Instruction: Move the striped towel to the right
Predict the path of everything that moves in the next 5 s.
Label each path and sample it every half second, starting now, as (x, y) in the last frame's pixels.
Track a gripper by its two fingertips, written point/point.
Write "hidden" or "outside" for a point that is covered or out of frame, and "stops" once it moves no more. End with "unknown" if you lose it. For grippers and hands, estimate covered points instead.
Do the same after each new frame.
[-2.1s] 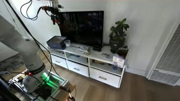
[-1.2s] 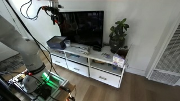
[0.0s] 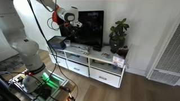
gripper: (76, 39)/(73, 36) (80, 43)/(77, 40) (81, 44)/(77, 41) (83, 47)/(79, 43) (86, 49)/(83, 45) (88, 51)/(85, 48) (89, 52)/(86, 48) (89, 52)/(86, 49) (88, 52)/(86, 50) (87, 51)/(87, 50) (88, 50)/(86, 49)

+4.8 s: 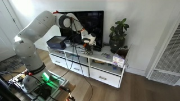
striped towel: (84, 50) (84, 50) (84, 50) (86, 47) (87, 47) (87, 46) (88, 46) (90, 46) (92, 46) (94, 46) (98, 46)
gripper: (88, 51)/(86, 49) (87, 50)/(86, 49) (86, 50)/(86, 50) (88, 43)/(88, 43) (87, 38)/(87, 37) (88, 42)/(88, 42) (88, 39)/(88, 39) (86, 36)/(85, 36) (89, 38)/(89, 38) (97, 38)/(97, 38) (98, 38)/(98, 38)

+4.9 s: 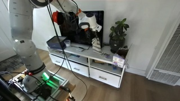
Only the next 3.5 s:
striped towel: (96, 46) (107, 49) (110, 51) (108, 51) (104, 52) stops
gripper: (97, 38)/(97, 38) (107, 40)/(107, 40) (110, 41)/(110, 41) (107, 41)/(107, 41) (102, 45)/(102, 43) (102, 47)/(101, 44) (97, 42)/(95, 38) (89, 39)/(86, 37)

